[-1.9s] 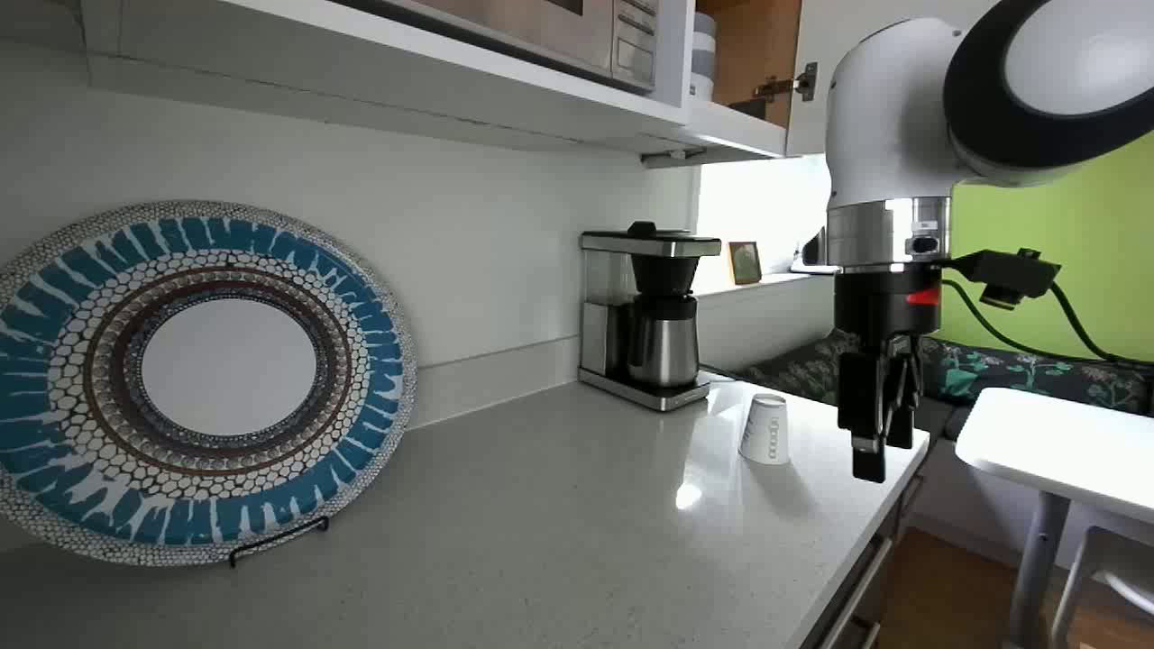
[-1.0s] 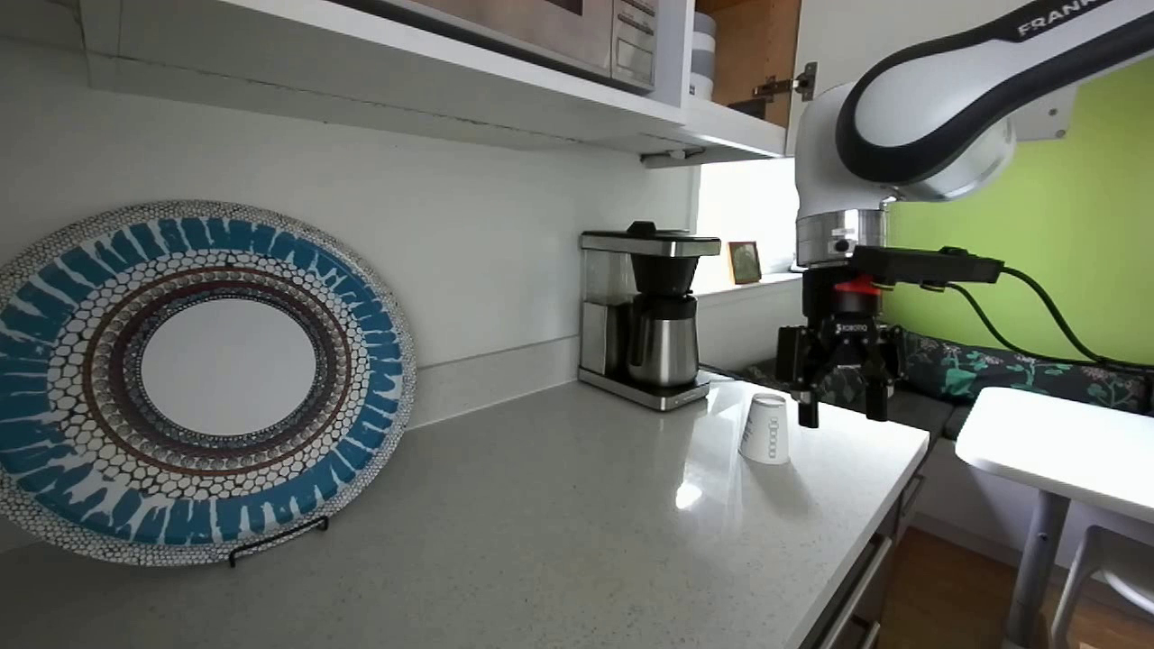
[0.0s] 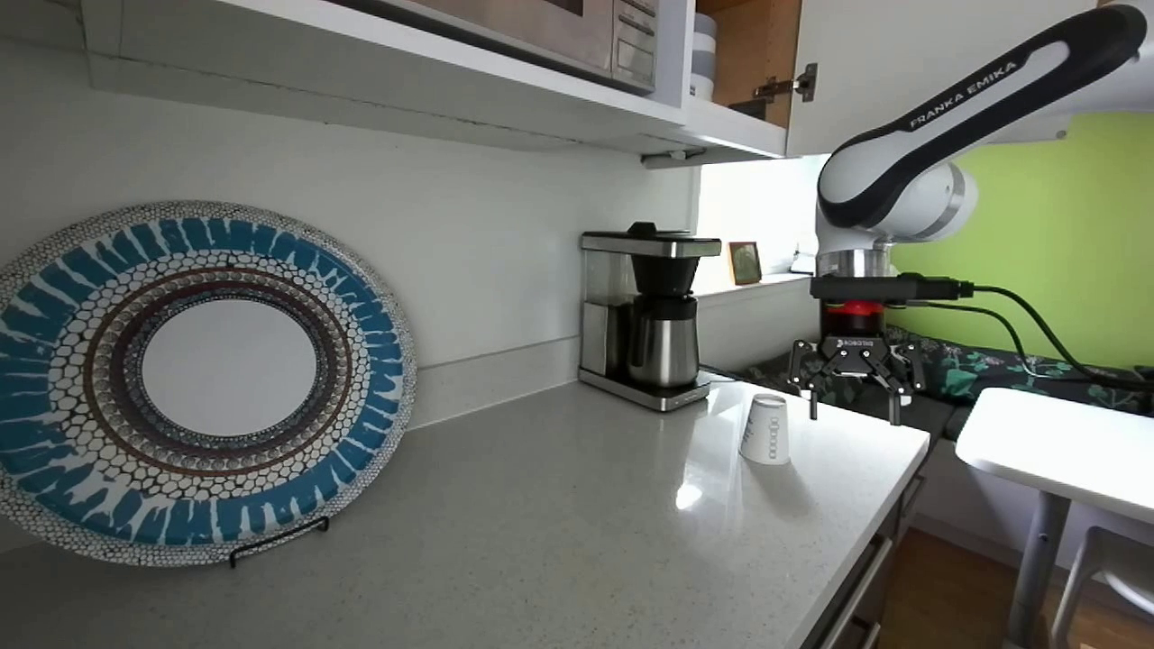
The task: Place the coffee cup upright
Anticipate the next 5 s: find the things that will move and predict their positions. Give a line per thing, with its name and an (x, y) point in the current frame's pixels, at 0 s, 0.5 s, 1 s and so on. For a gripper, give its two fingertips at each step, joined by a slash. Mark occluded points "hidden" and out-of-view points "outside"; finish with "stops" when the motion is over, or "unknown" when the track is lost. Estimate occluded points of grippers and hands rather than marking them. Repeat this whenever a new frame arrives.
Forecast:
gripper: (894, 426)/(819, 422) (890, 424)/(817, 418) (874, 405)/(809, 394) (852, 396)/(791, 382) (827, 397)/(769, 384) (801, 404)/(746, 391) (782, 410)/(730, 397) (770, 415)/(738, 408) (786, 408)/(732, 398) (774, 411)/(735, 403) (770, 408)/(737, 402)

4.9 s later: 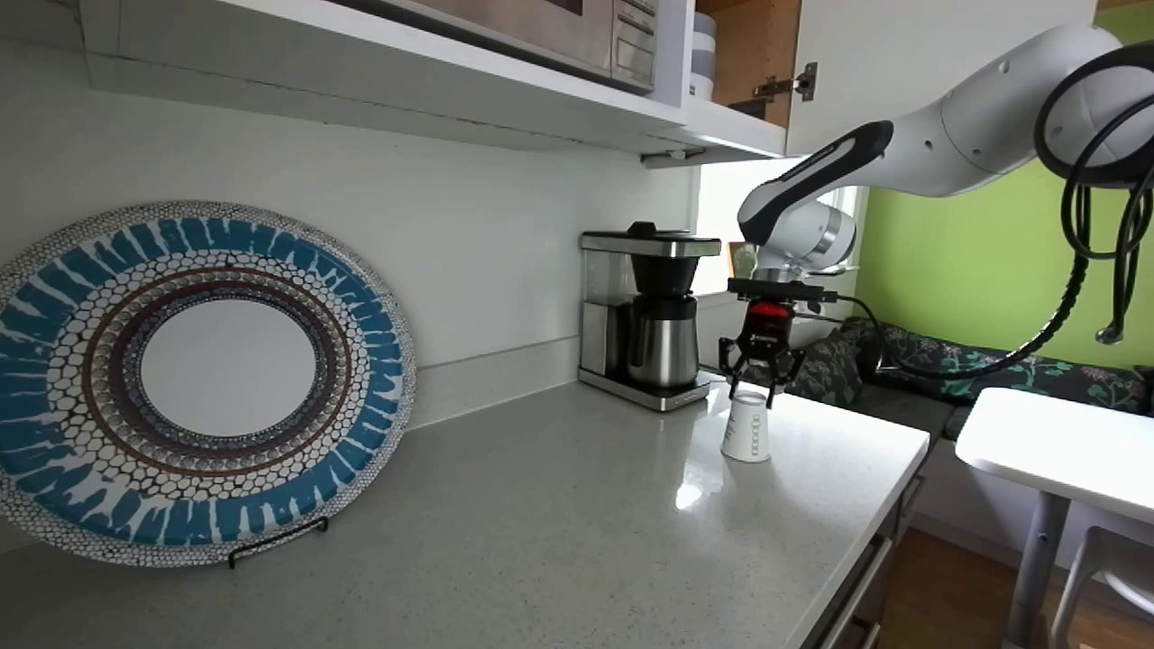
white paper coffee cup: (747, 427) (753, 405) (753, 398) (761, 408) (768, 415) (775, 431) (797, 439) (804, 442) (800, 440) (782, 433) (771, 430)
gripper: (769, 410)/(736, 403) (774, 387)/(740, 382) (766, 381)/(734, 377) (771, 400)/(739, 397) (778, 404)/(744, 401) (791, 403)/(738, 398) (805, 398)/(751, 391) (831, 402)/(774, 389) (838, 410)/(781, 391) (840, 418)/(785, 398) (851, 428)/(796, 405)

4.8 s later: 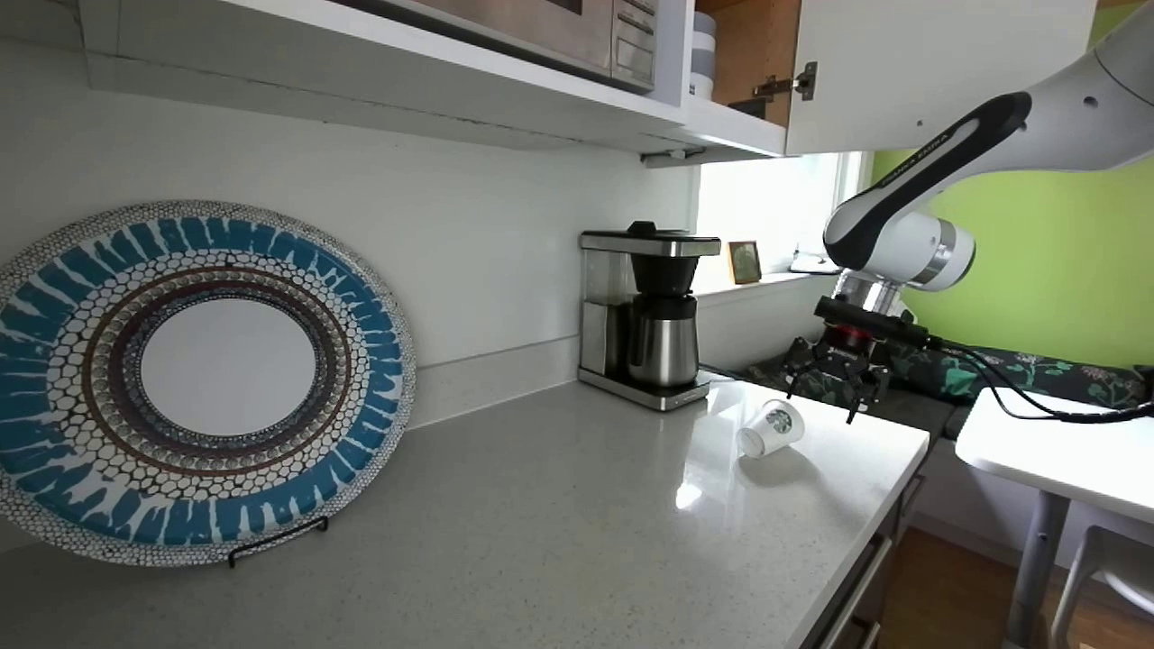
white paper coffee cup: (772, 429) (769, 432) (766, 434) (756, 426) (763, 412) stops
gripper: (847, 424)/(792, 402) (845, 438)/(790, 415) (808, 437)/(775, 422) (788, 423)/(785, 421) (790, 406)/(788, 406) (808, 381)/(806, 380) (793, 371)/(792, 371) (788, 375)/(786, 375) (793, 383)/(785, 380) (816, 370)/(779, 356) (831, 344)/(779, 324)

